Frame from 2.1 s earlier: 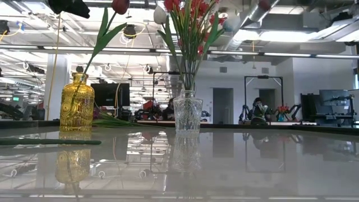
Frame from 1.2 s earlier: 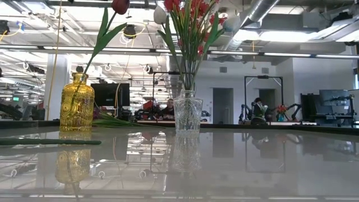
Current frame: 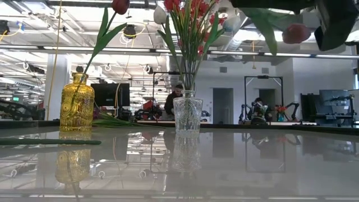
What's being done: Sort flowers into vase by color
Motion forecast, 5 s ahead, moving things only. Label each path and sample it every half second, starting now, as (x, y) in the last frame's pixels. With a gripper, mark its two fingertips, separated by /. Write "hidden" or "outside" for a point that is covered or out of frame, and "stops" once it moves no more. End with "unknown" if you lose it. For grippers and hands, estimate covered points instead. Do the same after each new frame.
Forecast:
red tulip with green leaves: (263, 20) (231, 27) (167, 53) (148, 57) (147, 57) (162, 48) (174, 34) (164, 53) (158, 106) (159, 103) (157, 98)
robot's left gripper: outside outside (123, 37)/(127, 21) (120, 63)/(125, 51) (121, 58)/(121, 56) (125, 31)/(125, 31) outside outside outside (91, 18)/(91, 18) (102, 80)/(92, 79)
robot's right gripper: (234, 6)/(234, 6) (211, 21)/(211, 21) (161, 65)/(161, 64) (145, 63)/(145, 62) (145, 63)/(144, 60) (157, 65)/(154, 43) (161, 82)/(161, 57) (154, 103)/(153, 78) (185, 143)/(169, 138) (184, 145)/(179, 142) (212, 159)/(176, 138)

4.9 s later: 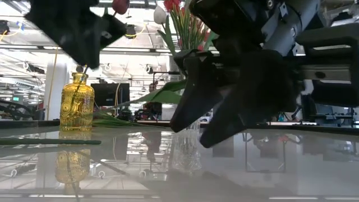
red tulip with green leaves: (160, 98) (154, 100) (154, 101) (153, 101) (150, 102) (144, 97) (136, 88) (122, 67) (103, 31) (91, 10) (92, 11)
robot's left gripper: (95, 65)/(88, 64) (122, 87)/(105, 90) (125, 115)/(111, 121) (119, 116)/(118, 116) (117, 116)/(117, 116) (112, 119)/(112, 119) (87, 126)/(87, 126) (100, 41)/(100, 41) outside outside (97, 13)/(97, 13)
robot's right gripper: (205, 155)/(176, 139) (218, 162)/(177, 138) (221, 163)/(178, 138) (218, 163)/(177, 138) (208, 157)/(184, 143) (198, 148)/(177, 135) (175, 122)/(156, 110) stops

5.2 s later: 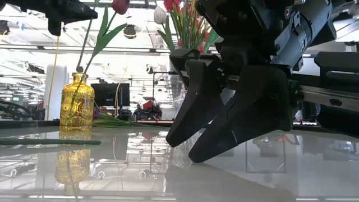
red tulip with green leaves: (93, 12) (94, 14) (94, 16) (94, 19) (94, 29) (94, 40) (94, 48) stops
robot's left gripper: (98, 14)/(98, 14) (100, 15)/(100, 15) (99, 14)/(99, 14) (99, 20)/(99, 20) (99, 29)/(99, 29) (99, 35)/(99, 34) (98, 33)/(100, 28) (75, 29)/(72, 18) (19, 52)/(7, 39) (8, 96)/outside (8, 105)/outside

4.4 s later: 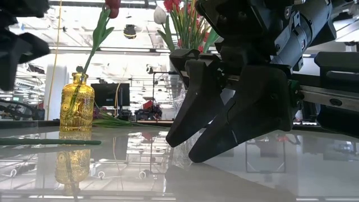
purple flower bunch: (34, 141) (34, 141) (33, 141) (31, 140) (29, 139) (25, 129) (53, 7) (76, 4) (80, 10) (82, 17) (81, 26)
robot's left gripper: (6, 87)/outside (11, 92)/outside outside outside outside outside outside outside (82, 5)/(82, 5) (84, 22)/(84, 22) (83, 33)/(83, 33)

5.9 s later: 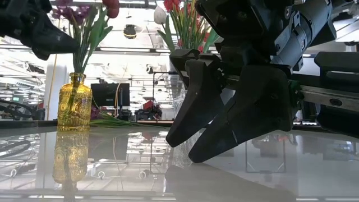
robot's left gripper: (81, 49)/(80, 45) (53, 59)/(52, 50) (59, 39)/(63, 34) (60, 8)/(67, 4) outside (127, 29)/(133, 27) (133, 79)/(141, 76) (123, 104)/(133, 103) (119, 111)/(129, 110) (117, 123)/(126, 121) (116, 126)/(125, 124)

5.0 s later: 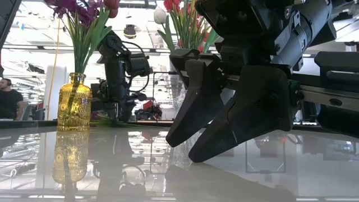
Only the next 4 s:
purple flower bunch: (108, 120) (115, 81) (123, 43) (98, 13) (80, 16) (83, 26) (87, 31) (88, 34) (87, 36)
robot's left gripper: (116, 126)/(125, 124) (131, 121)/(132, 121) (145, 70)/(146, 70) (102, 19)/(102, 19) (88, 18)/(88, 18) (89, 35)/(89, 35) (91, 30)/(91, 30) (90, 30)/(90, 30) (87, 30)/(87, 30)

